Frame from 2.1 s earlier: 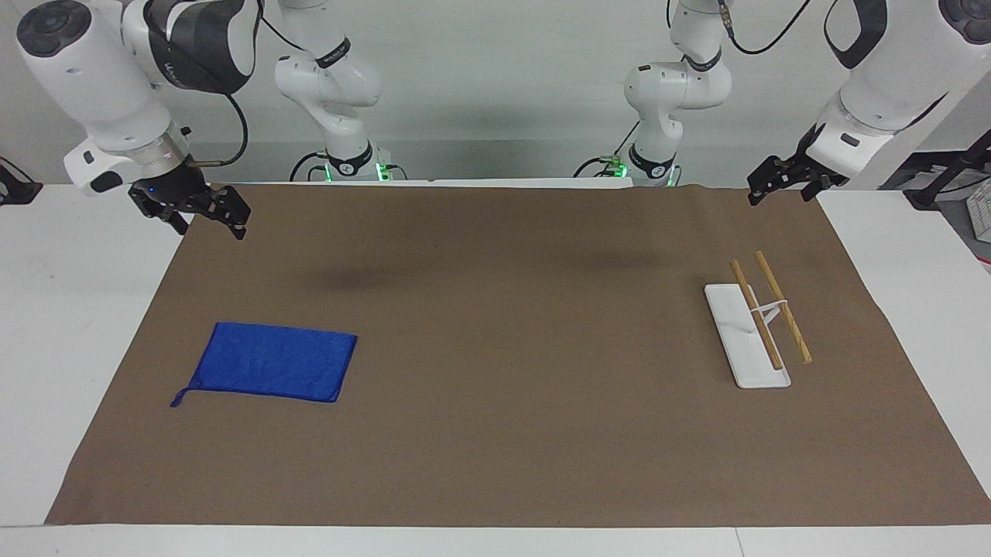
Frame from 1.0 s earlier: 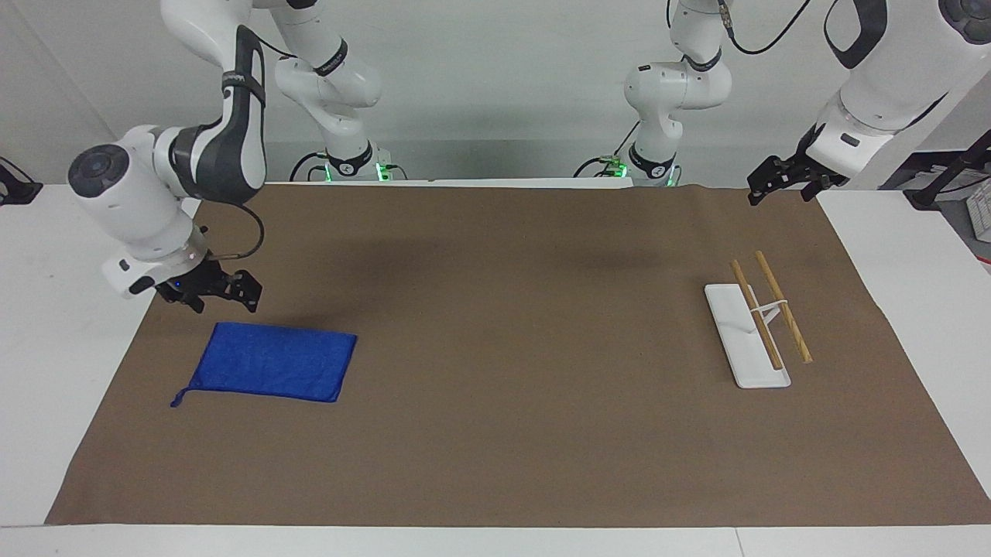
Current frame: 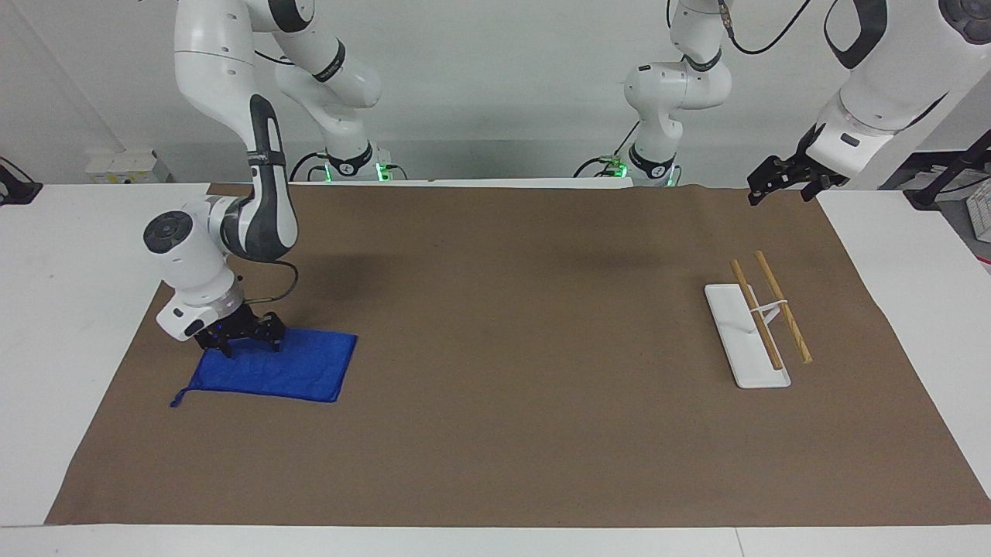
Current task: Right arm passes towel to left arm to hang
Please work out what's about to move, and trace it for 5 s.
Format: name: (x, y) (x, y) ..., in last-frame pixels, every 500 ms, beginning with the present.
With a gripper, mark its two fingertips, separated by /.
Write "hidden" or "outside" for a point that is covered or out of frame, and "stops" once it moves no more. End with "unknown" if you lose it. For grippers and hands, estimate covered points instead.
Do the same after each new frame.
blue towel: (273, 362) (273, 362) (287, 358) (352, 337) (469, 306) (580, 286) (637, 260) stops
robot's left gripper: (755, 201)/(804, 196) (755, 201)/(804, 196) (755, 201)/(804, 196) (755, 201)/(804, 196) (755, 201)/(804, 196) (752, 205)/(797, 194) (758, 252)/(756, 217) (738, 258)/(718, 218) (698, 262)/(672, 226) (677, 273)/(654, 239) (663, 275)/(658, 268)
robot's right gripper: (233, 355)/(277, 349) (243, 358)/(271, 354) (261, 353)/(263, 353) (336, 314)/(338, 314) (475, 294)/(476, 295) (587, 268)/(588, 269) (632, 241)/(633, 242) stops

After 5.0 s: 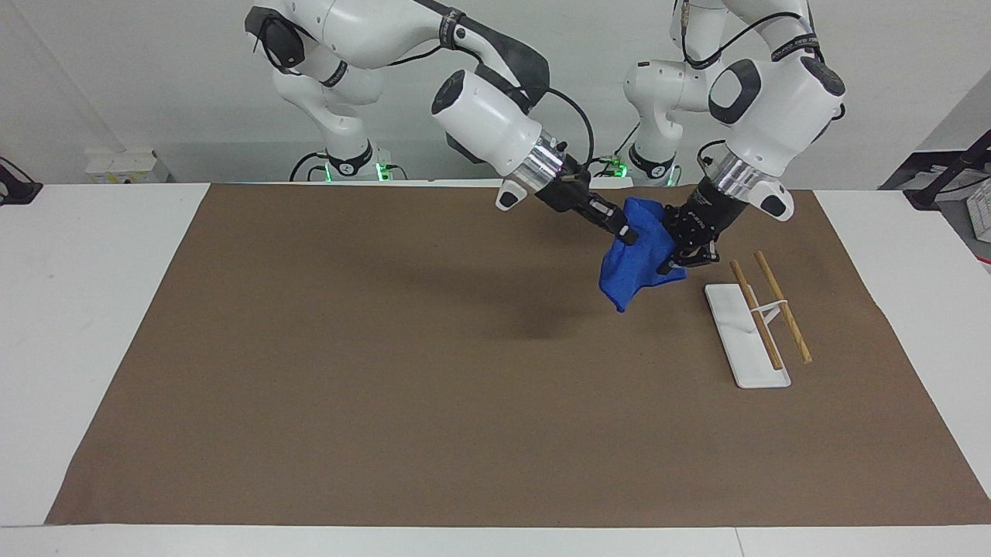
blue towel: (639, 255) (639, 255) (648, 273) (668, 294) (707, 301) (760, 306) (792, 312) (802, 309) (783, 314) (773, 319) (762, 326)
robot's left gripper: (663, 275)/(658, 268) (662, 272)/(661, 271) (662, 272)/(662, 272) (668, 276)/(668, 276) (729, 287)/(729, 287) (790, 290)/(790, 290) (838, 297)/(838, 296) (861, 294)/(860, 293) (831, 300)/(831, 300) (833, 305)/(830, 291) (870, 285)/(876, 261)
robot's right gripper: (633, 240)/(634, 240) (633, 240)/(634, 240) (620, 236)/(639, 241) (516, 264)/(559, 260) (315, 293)/(360, 290) (201, 235)/(253, 236) (181, 223)/(236, 225) (170, 231)/(226, 233) stops

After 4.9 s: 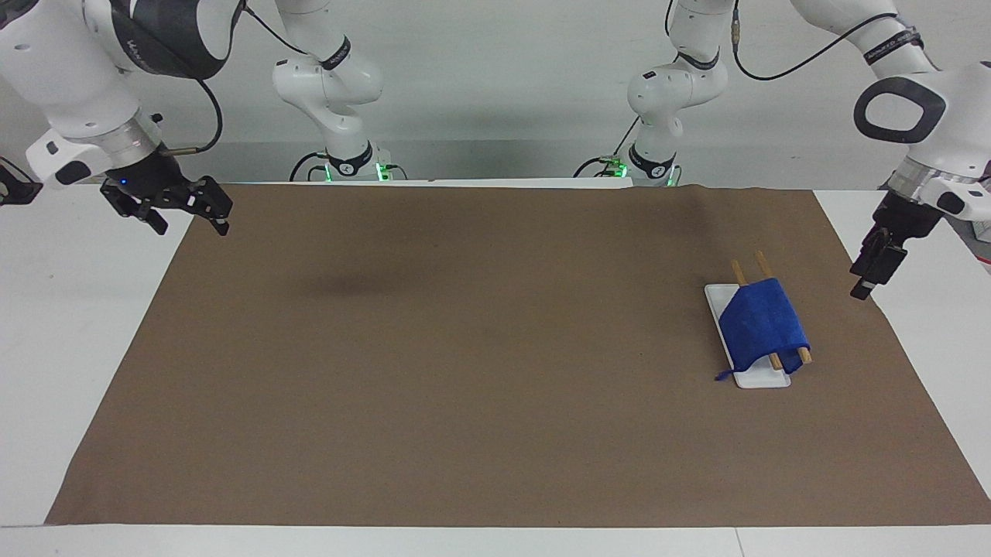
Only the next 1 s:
robot's left gripper: (862, 293)/(861, 271) (809, 257)/(835, 236) (752, 226)/(796, 216)

